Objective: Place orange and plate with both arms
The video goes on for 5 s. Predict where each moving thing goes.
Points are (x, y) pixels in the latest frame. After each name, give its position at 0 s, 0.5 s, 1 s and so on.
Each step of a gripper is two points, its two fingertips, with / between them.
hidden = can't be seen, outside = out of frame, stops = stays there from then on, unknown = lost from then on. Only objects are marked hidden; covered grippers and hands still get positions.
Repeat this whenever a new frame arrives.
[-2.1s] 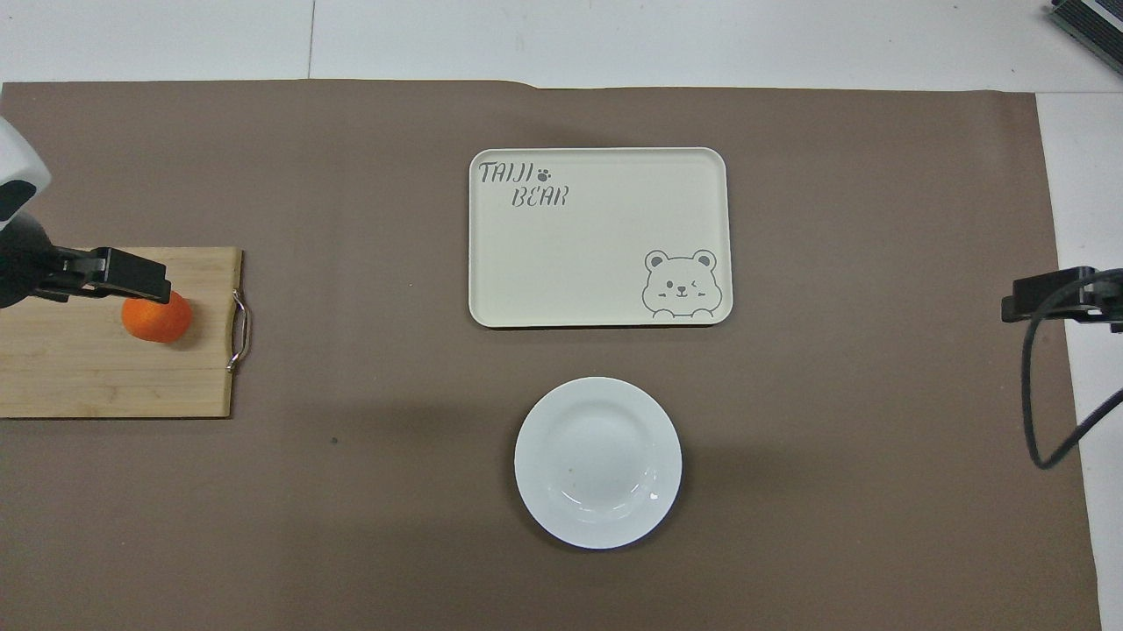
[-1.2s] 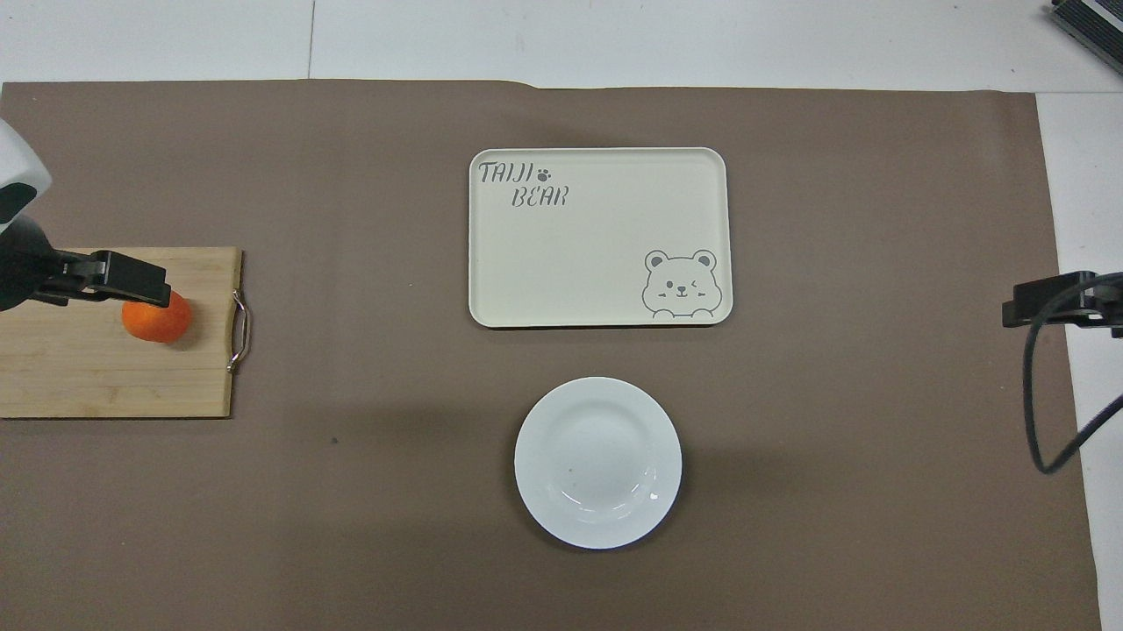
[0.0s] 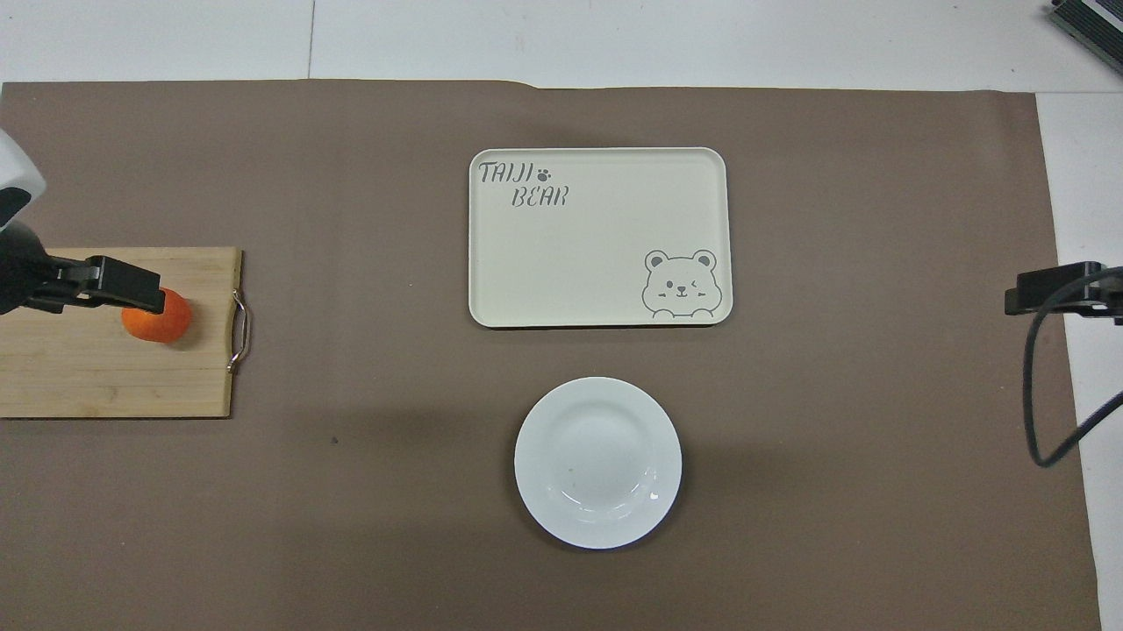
orange fruit: (156, 314) (156, 314) (156, 314) (156, 314) (156, 314) (156, 314) (151, 309) (137, 294) (132, 285) (172, 281) (260, 280)
robot's left gripper: (151, 301)/(55, 301) (129, 312)/(37, 310) (114, 319)/(31, 315) (136, 317)/(60, 311) (159, 318)/(92, 315) (178, 317)/(115, 315) (184, 312)/(135, 313) (164, 288)/(111, 290) (166, 282)/(111, 284) (199, 275)/(144, 279) (293, 268)/(234, 275)

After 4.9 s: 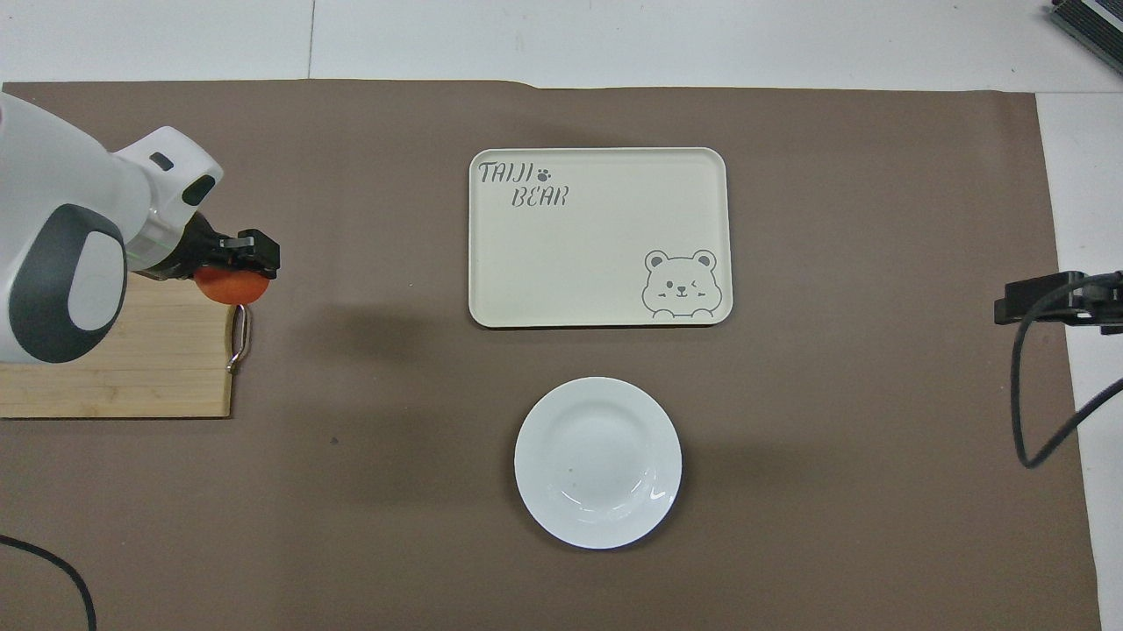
orange fruit: (232, 275) (359, 296) (446, 328) hidden hidden hidden (591, 464) stops
robot's left gripper: (266, 268)/(208, 274) (392, 286)/(333, 297) (500, 325)/(443, 339) (561, 375)/(507, 387) (597, 402)/(545, 413) (613, 456)/(564, 463) (604, 416)/(539, 431) (499, 341)/(431, 354) (376, 290)/(304, 296) (238, 273)/(158, 268) (179, 292)/(89, 284)
robot's right gripper: (1103, 322)/(1004, 312) (1075, 338)/(984, 326) (1028, 354)/(948, 345) (1037, 358)/(960, 353) (1036, 358)/(959, 353) (1035, 358)/(959, 353) (1004, 369)/(941, 357) (906, 365)/(860, 357) (828, 370)/(794, 362) (741, 386)/(712, 380) (710, 424)/(685, 423)

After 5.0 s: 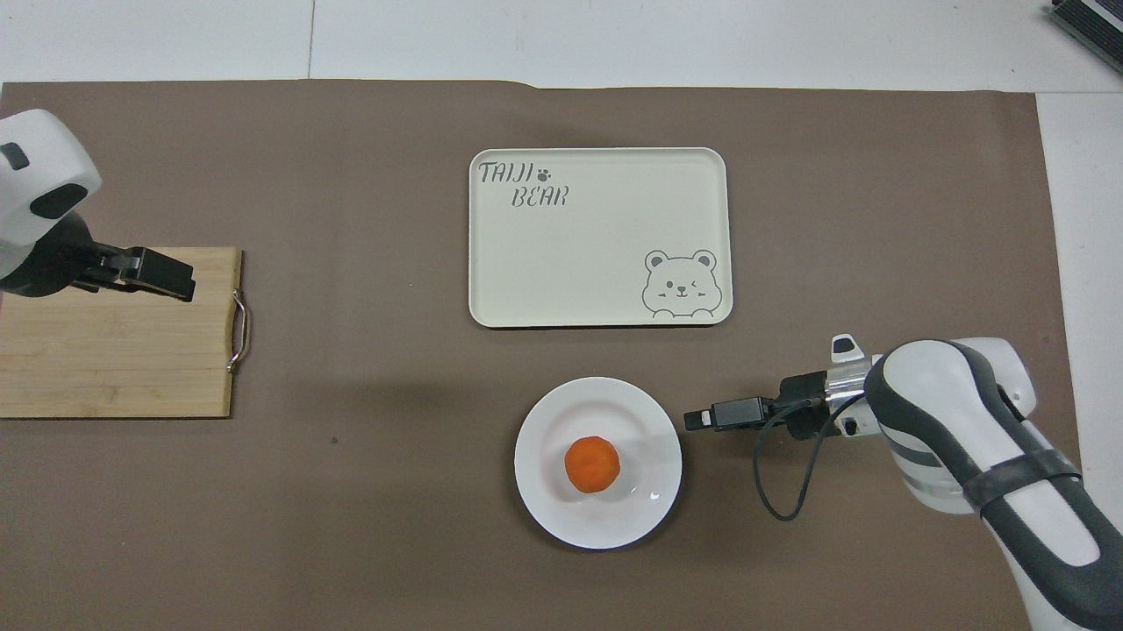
orange fruit: (591, 464) (591, 464) (591, 464) (590, 464) (579, 455) (568, 443) (569, 420) (566, 344) (568, 273) (560, 224) (560, 240)
white round plate: (598, 463) (598, 463) (598, 463) (597, 463) (590, 462) (580, 446) (571, 392) (571, 310) (585, 241) (591, 215) (590, 236)
robot's left gripper: (182, 289)/(93, 281) (153, 307)/(57, 299) stops
robot's right gripper: (712, 423)/(686, 421) (675, 443)/(648, 443) (673, 453)/(648, 452) (656, 459)/(631, 458) (642, 461)/(632, 461) (638, 455)/(637, 455) (628, 395)/(627, 395) (626, 321)/(624, 321) (640, 246)/(639, 246) (644, 229)/(642, 228) (643, 249)/(641, 249)

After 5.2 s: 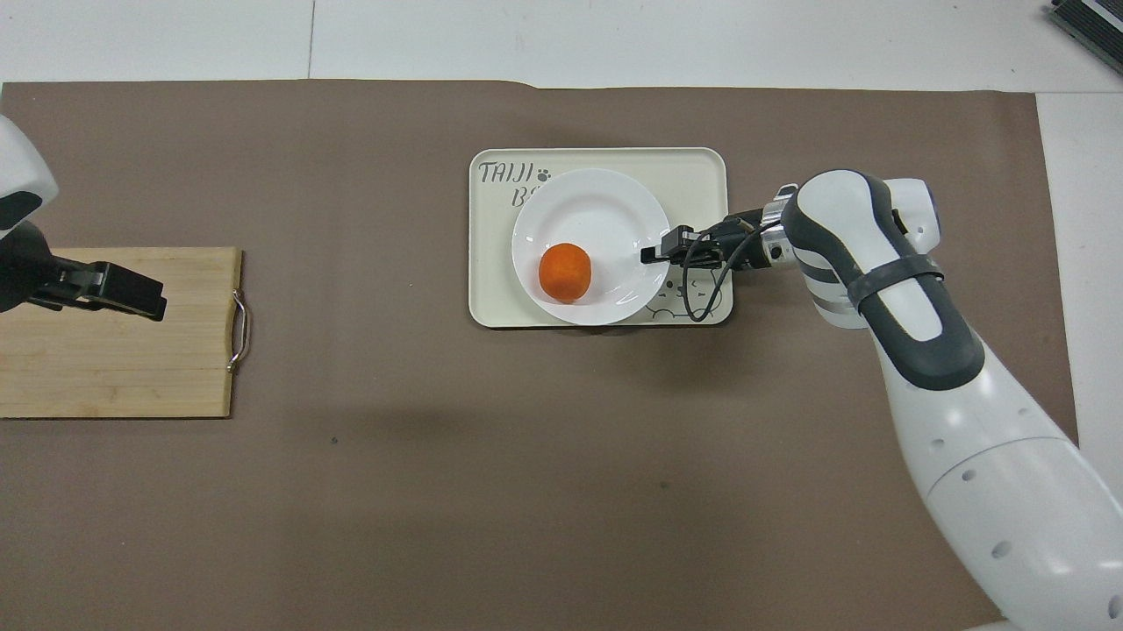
orange fruit: (565, 272) (560, 247) stops
robot's right gripper: (645, 257)/(644, 256) (657, 262)/(643, 254) (716, 246)/(675, 234) (834, 209)/(773, 207) (954, 205)/(880, 203) (1074, 261)/(985, 256) (1113, 303)/(1019, 296) (1116, 306)/(1022, 304) outside/(1052, 296) outside/(1041, 305) outside/(1040, 306)

